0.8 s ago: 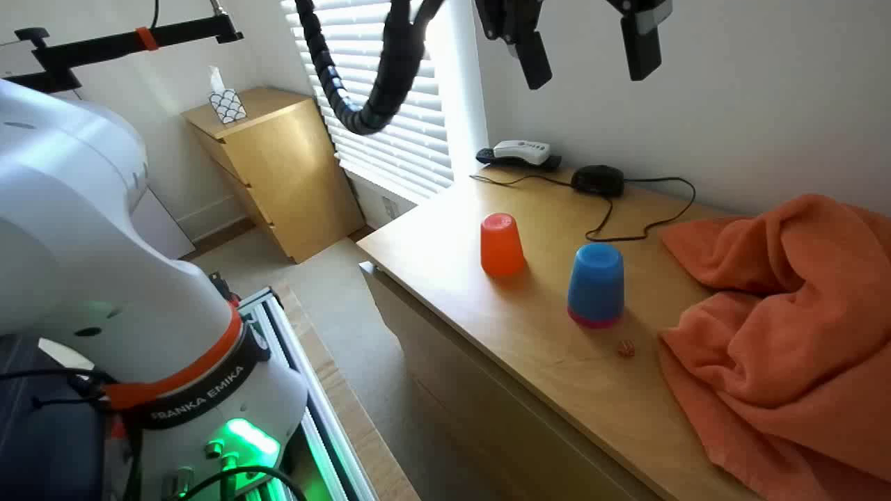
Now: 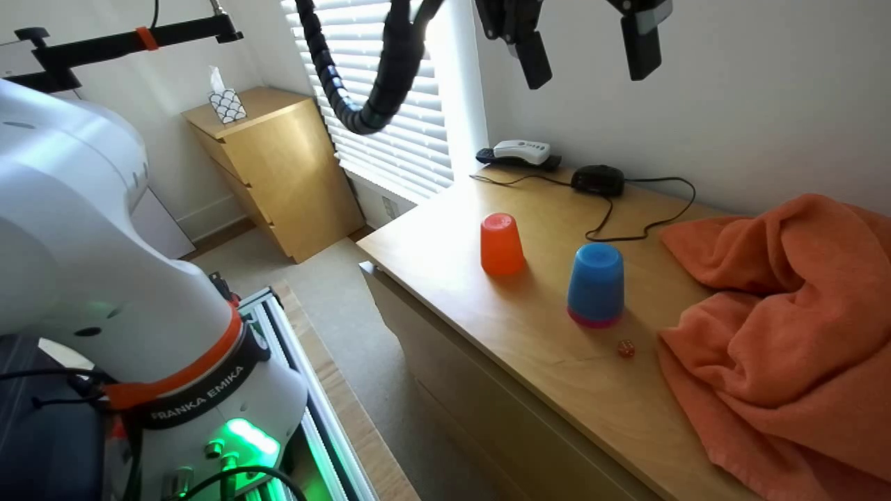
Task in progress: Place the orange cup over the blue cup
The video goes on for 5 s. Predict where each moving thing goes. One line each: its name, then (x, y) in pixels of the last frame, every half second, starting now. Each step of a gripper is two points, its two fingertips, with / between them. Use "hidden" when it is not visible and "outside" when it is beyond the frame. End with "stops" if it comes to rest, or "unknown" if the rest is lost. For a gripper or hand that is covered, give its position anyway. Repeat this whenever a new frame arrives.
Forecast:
orange cup: (501, 245) (501, 245) (501, 245) (501, 245) (501, 245) (501, 245) (501, 245) (505, 241) (511, 235) (528, 198) (535, 198)
gripper: (647, 72)/(547, 85) (613, 92)/(528, 99) (543, 151)/(489, 140) (531, 159)/(481, 145) (498, 203)/(460, 180) (513, 222)/(476, 201) (515, 235)/(480, 214) (512, 241)/(488, 226) (518, 229)/(495, 214) (533, 186)/(507, 173) (540, 186)/(514, 173)

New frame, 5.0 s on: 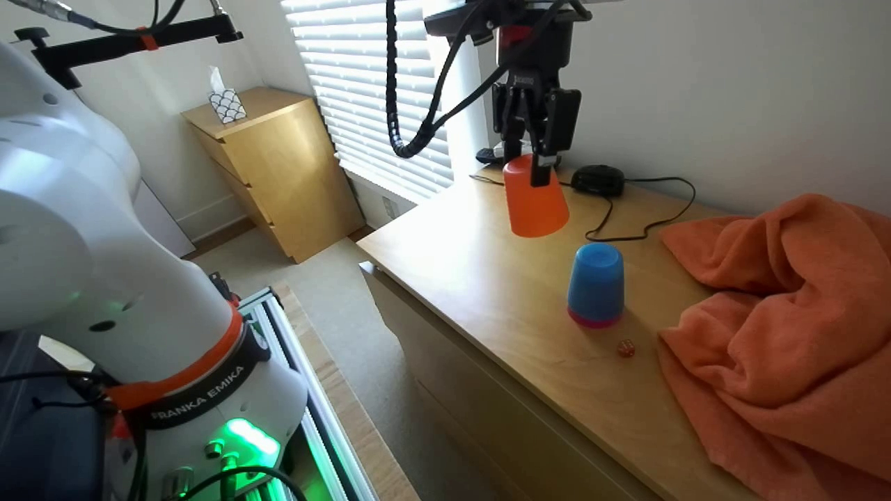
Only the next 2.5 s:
orange cup: (535, 198) (569, 215) (593, 238) (598, 271) stops
gripper: (540, 186)/(514, 173) (577, 200)/(549, 182) (601, 225)/(576, 201) (616, 238)/(582, 206) (636, 196)/(595, 166) (640, 155)/(596, 128)

